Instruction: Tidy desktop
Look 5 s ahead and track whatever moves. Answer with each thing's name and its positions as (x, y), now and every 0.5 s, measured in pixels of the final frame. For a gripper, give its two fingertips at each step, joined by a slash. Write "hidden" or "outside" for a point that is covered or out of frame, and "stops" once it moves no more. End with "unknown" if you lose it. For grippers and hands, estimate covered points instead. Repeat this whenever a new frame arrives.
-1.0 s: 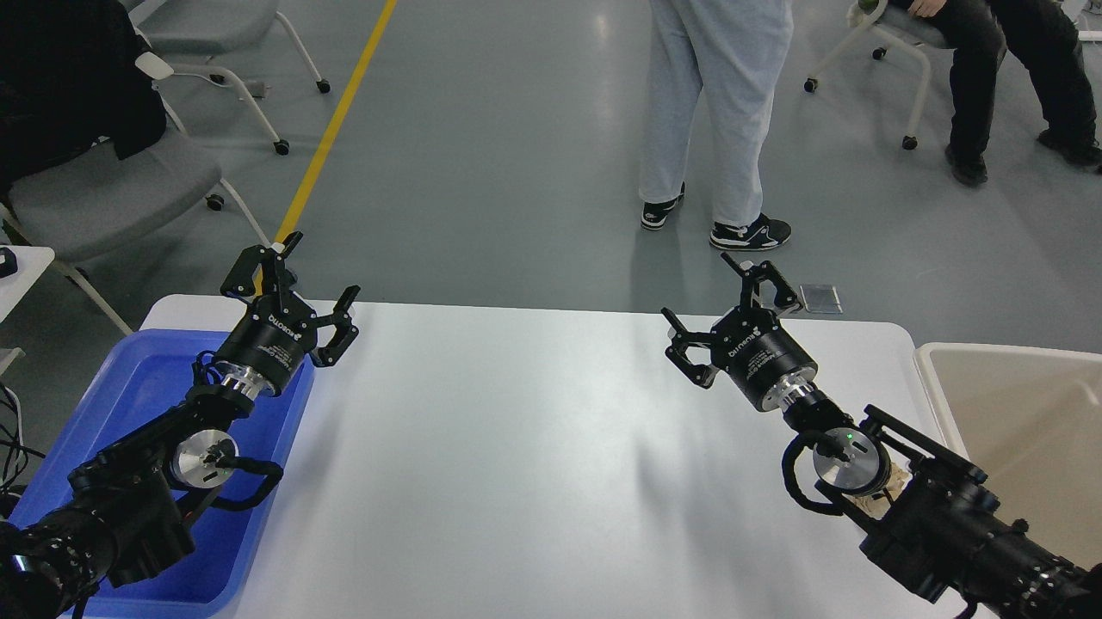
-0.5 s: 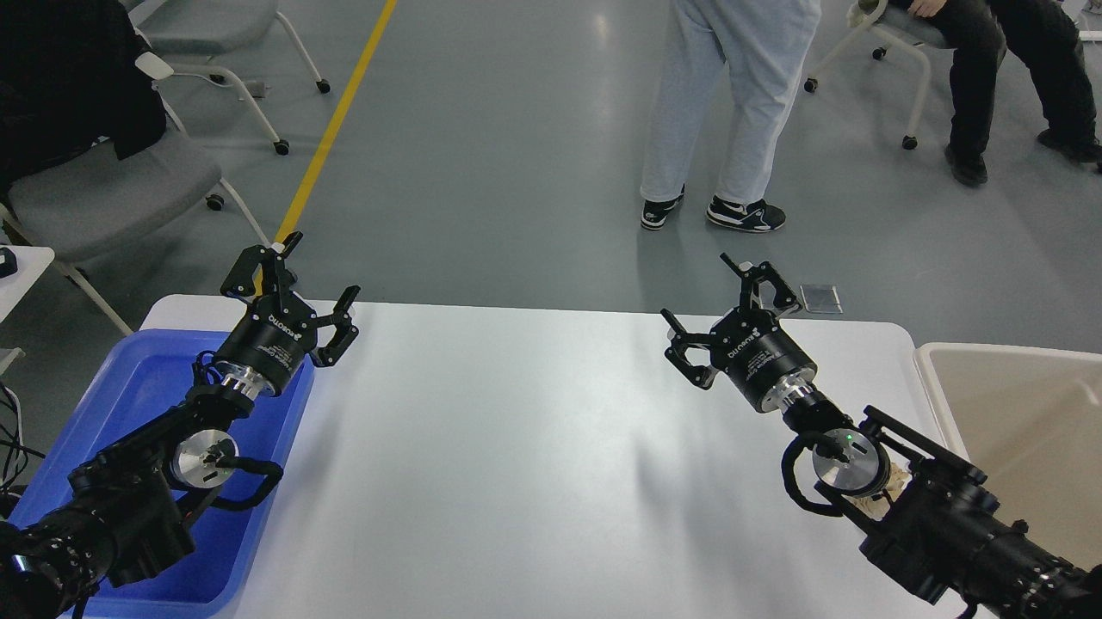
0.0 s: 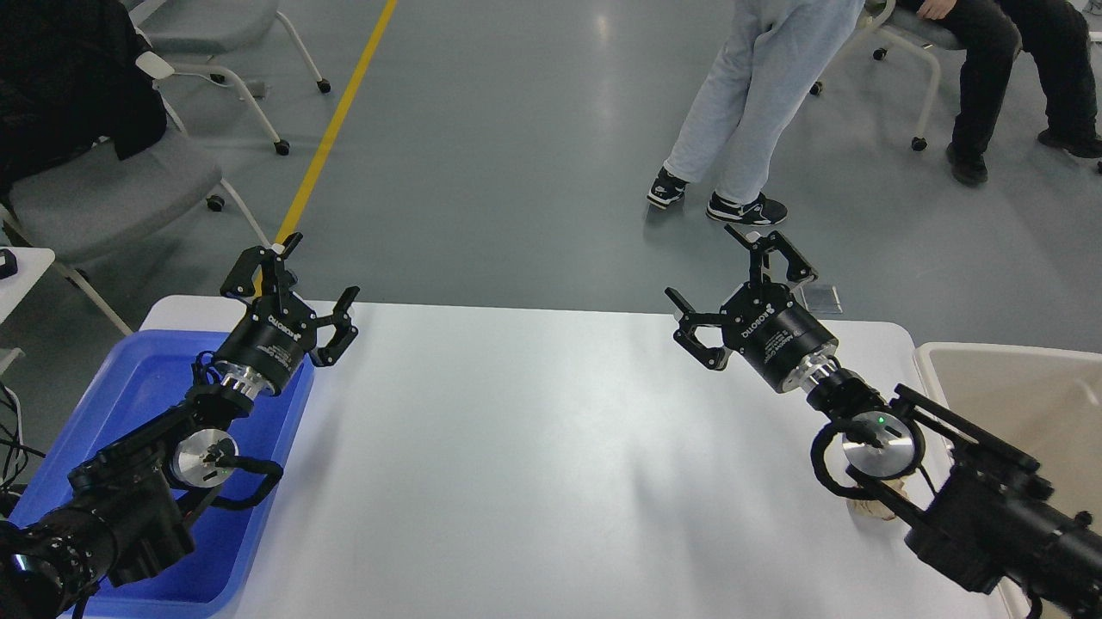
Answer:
crumpled beige paper ball: (878, 490) (878, 490) (878, 490) (878, 490) (878, 490) (878, 490) (878, 487) (872, 488) (902, 459) (988, 370) (1095, 291)
robot's right gripper: (730, 226)/(676, 281) (744, 229)/(720, 299) (818, 313)/(860, 346) (858, 406)/(918, 416) (860, 441)/(922, 439) (847, 452)/(908, 449) (840, 464)/(890, 463) (855, 470)/(855, 470) (880, 433)/(880, 433) (959, 346)/(959, 346) outside

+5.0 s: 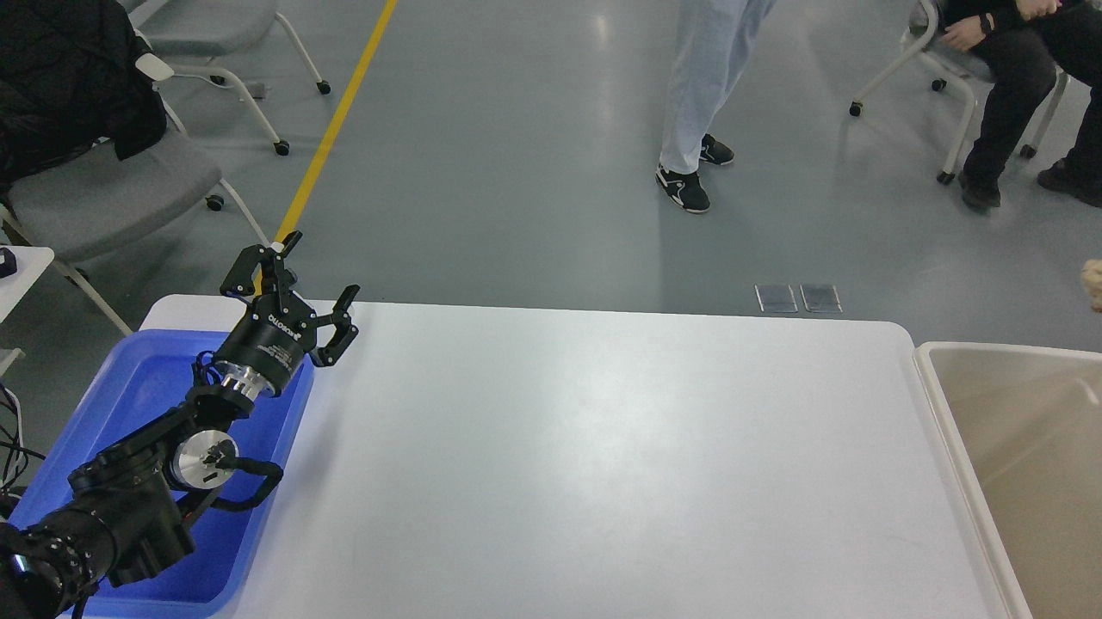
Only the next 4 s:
crumpled beige paper ball: (1100, 285) hidden (1093, 447) (1068, 494) (1061, 509) hidden hidden hidden hidden
robot's right gripper: outside outside outside (1100, 509)/(1100, 509) outside/(1079, 550) outside/(1086, 495) (1067, 279)/(1009, 332) (852, 198)/(791, 240) (711, 248)/(655, 291)

